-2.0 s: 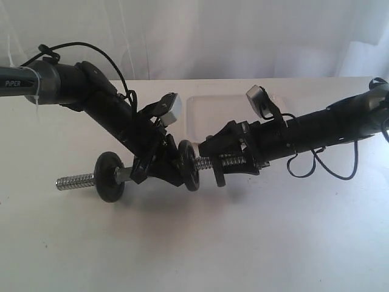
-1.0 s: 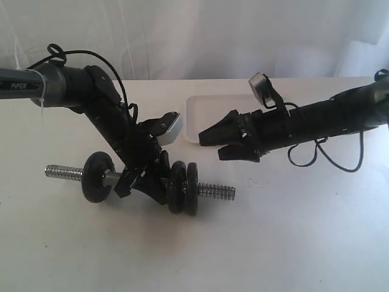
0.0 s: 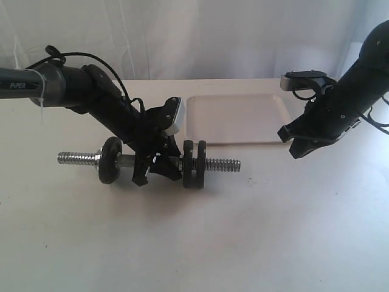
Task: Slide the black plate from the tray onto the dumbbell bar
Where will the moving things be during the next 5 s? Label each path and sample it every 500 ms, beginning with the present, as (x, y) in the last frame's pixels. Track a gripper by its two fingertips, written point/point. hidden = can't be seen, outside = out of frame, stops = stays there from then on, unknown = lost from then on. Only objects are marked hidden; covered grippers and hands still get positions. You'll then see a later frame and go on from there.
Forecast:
black weight plate: (201, 164) (201, 162) (201, 159) (219, 129) (216, 120) (216, 120) (216, 121) (216, 124) (215, 128) stops
chrome dumbbell bar with plates: (149, 162) (150, 158) (152, 155) (173, 127) (176, 114) (176, 114) (176, 115) (175, 116) (173, 120) stops
white rectangular tray: (238, 119) (238, 119) (238, 119) (240, 113) (243, 108) stops
robot's left gripper: (180, 160)/(176, 178) (181, 155)/(176, 173) (184, 150)/(179, 170) (208, 78)/(221, 94) (200, 97)/(201, 99) (128, 124)/(130, 125) (30, 171)/(32, 172) outside outside outside outside
robot's right gripper: (294, 155)/(294, 155) (295, 156)/(295, 156) (294, 155)/(295, 155) (294, 155)/(295, 155) (298, 160)/(298, 160) (333, 166)/(333, 166) (367, 189)/(367, 189) outside outside outside outside

